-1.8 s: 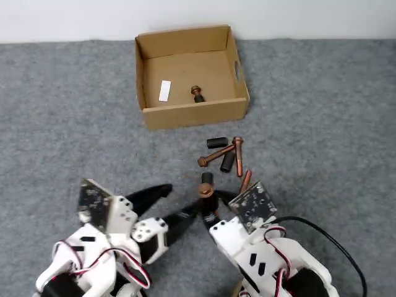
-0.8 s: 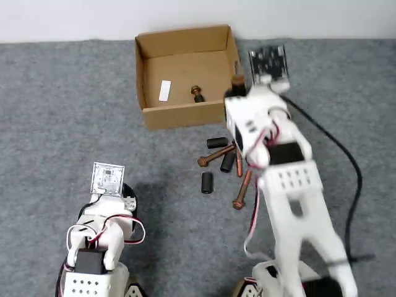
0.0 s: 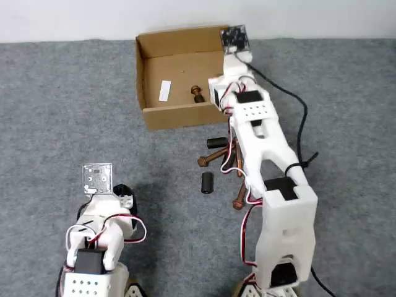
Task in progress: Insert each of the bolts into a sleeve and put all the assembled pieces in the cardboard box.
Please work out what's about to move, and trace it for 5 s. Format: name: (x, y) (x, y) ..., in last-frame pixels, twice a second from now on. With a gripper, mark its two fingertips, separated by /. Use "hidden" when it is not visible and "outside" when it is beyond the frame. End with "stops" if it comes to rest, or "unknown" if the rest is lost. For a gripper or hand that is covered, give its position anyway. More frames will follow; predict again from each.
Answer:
black sleeve: (207, 183) (207, 183) (207, 183) (207, 183) (207, 183) (207, 183) (207, 183) (207, 183) (207, 171) (207, 162) hidden
left gripper: (117, 186)/(122, 186) (117, 186)/(122, 186) (115, 186)/(120, 186) (114, 186)/(119, 186) (114, 186)/(119, 186) (114, 186)/(119, 186) (114, 186)/(119, 186) (114, 186)/(119, 186) (114, 188)/(119, 187) (118, 186)/(123, 186) (133, 177)/(138, 178)
right gripper: (217, 87)/(231, 85) (218, 98)/(237, 95) (226, 131)/(243, 129) (225, 159)/(241, 156) (201, 177)/(218, 173) (195, 186)/(215, 181) (196, 186)/(215, 181) (200, 187)/(214, 183) (200, 175)/(213, 172) (221, 172)/(234, 170) (270, 192)/(283, 194)

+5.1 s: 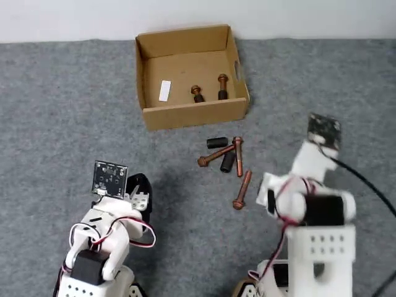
copper bolt: (239, 156) (239, 156) (239, 156) (239, 156) (239, 156) (239, 156) (236, 154) (260, 117) (285, 90) (283, 82) (218, 135)
left gripper: (137, 175)/(143, 176) (151, 166)/(158, 167) (202, 141)/(209, 145) (217, 143)/(230, 147) (231, 145)/(251, 148) (230, 152)/(247, 154) (233, 150)/(241, 153) (256, 113)/(265, 116) (282, 87)/(293, 92) (282, 72)/(291, 80) (215, 128)/(224, 135)
right gripper: (278, 197)/(291, 200) (284, 200)/(300, 207) stops

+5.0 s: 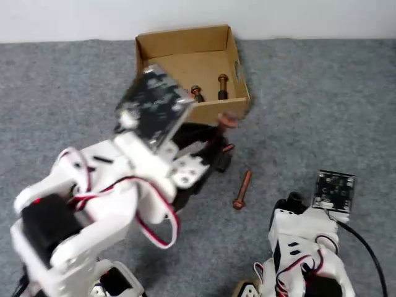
black sleeve: (295, 200) (256, 194) (234, 194) (212, 195) (202, 195) (200, 196) (199, 197) (198, 200) (198, 204) (196, 208) (207, 197)
copper bolt: (218, 135) (182, 176) (179, 176) (176, 175) (178, 174) (183, 171) (189, 172) (194, 187) (198, 199) (197, 206) (209, 195)
left gripper: (215, 128)/(224, 135) (177, 171)/(185, 175) (173, 170)/(182, 174) (168, 169)/(179, 173) (169, 167)/(180, 170) (173, 163)/(185, 167) (178, 164)/(190, 168) (186, 181)/(198, 186) (188, 189)/(205, 198) (186, 197)/(208, 213) (147, 179)/(153, 180)
right gripper: (284, 201)/(302, 206) (246, 199)/(264, 196) (225, 199)/(242, 194) (203, 200)/(220, 191) (194, 200)/(210, 190) (192, 200)/(208, 190) (191, 201)/(207, 190) (191, 204)/(206, 192) (191, 206)/(207, 194) (190, 208)/(205, 193) (201, 197)/(218, 185)

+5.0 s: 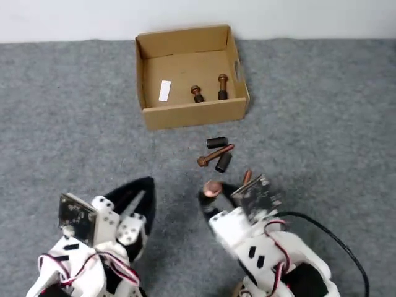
black sleeve: (207, 197) (244, 161) hidden hidden hidden hidden hidden hidden (208, 93) stops
copper bolt: (209, 195) (245, 158) (230, 124) (215, 90) hidden hidden (207, 92) stops
left gripper: (147, 179)/(153, 180) (112, 191)/(116, 192) (110, 193)/(115, 193) stops
right gripper: (201, 197)/(218, 185) (234, 163)/(253, 158) (222, 130)/(239, 125) (211, 97)/(225, 91) (208, 94)/(224, 87) (207, 97)/(227, 90) (210, 96)/(229, 91) (213, 130)/(231, 128) (215, 163)/(233, 162) (215, 163)/(232, 163) (219, 160)/(233, 161)

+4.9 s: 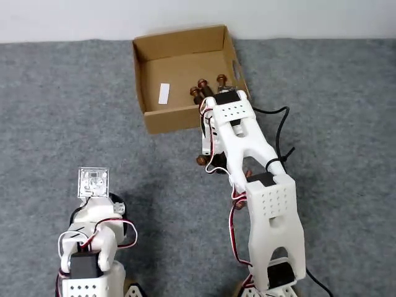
black sleeve: (223, 163) (235, 148) (285, 180) hidden (317, 205) stops
copper bolt: (243, 190) (243, 190) (243, 190) (243, 190) (243, 190) (243, 190) (243, 190) (242, 189) (232, 188) (191, 179) (147, 158)
left gripper: (108, 194)/(113, 194) (108, 192)/(113, 192) (125, 179)/(130, 180) (140, 171)/(146, 171) (189, 171)/(196, 174) (216, 183)/(226, 187) (230, 186)/(243, 191) (236, 187)/(247, 192) (227, 187)/(237, 191) (188, 182)/(198, 183) (146, 166)/(156, 161)
right gripper: (217, 163)/(230, 164) (228, 147)/(242, 148) (280, 174)/(293, 180) (309, 202)/(321, 210) (309, 200)/(324, 210) stops

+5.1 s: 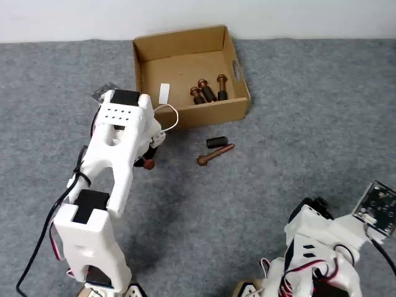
black sleeve: (318, 205) (318, 205) (318, 205) (318, 205) (318, 204) (318, 204) (318, 204) (305, 199) (282, 195) (259, 194) (228, 192)
copper bolt: (139, 153) (150, 163) (150, 163) (150, 163) (150, 163) (150, 161) (152, 155) hidden hidden hidden (119, 170)
left gripper: (138, 163)/(147, 156) (139, 168)/(161, 156) (139, 166)/(153, 157) (145, 165)/(152, 162) (151, 163)/(151, 167) (155, 161)/(151, 169) (157, 157)/(154, 165) (149, 151)/(147, 160) (117, 165)/(121, 171) (111, 163)/(121, 166) (113, 161)/(127, 165)
right gripper: (309, 200)/(324, 210) (309, 200)/(324, 210) (309, 200)/(324, 210) (309, 199)/(324, 210) (309, 199)/(324, 209) (309, 199)/(324, 209) (309, 199)/(324, 209) (294, 195)/(311, 204) (272, 193)/(290, 199) (250, 195)/(268, 197) (219, 196)/(236, 192)

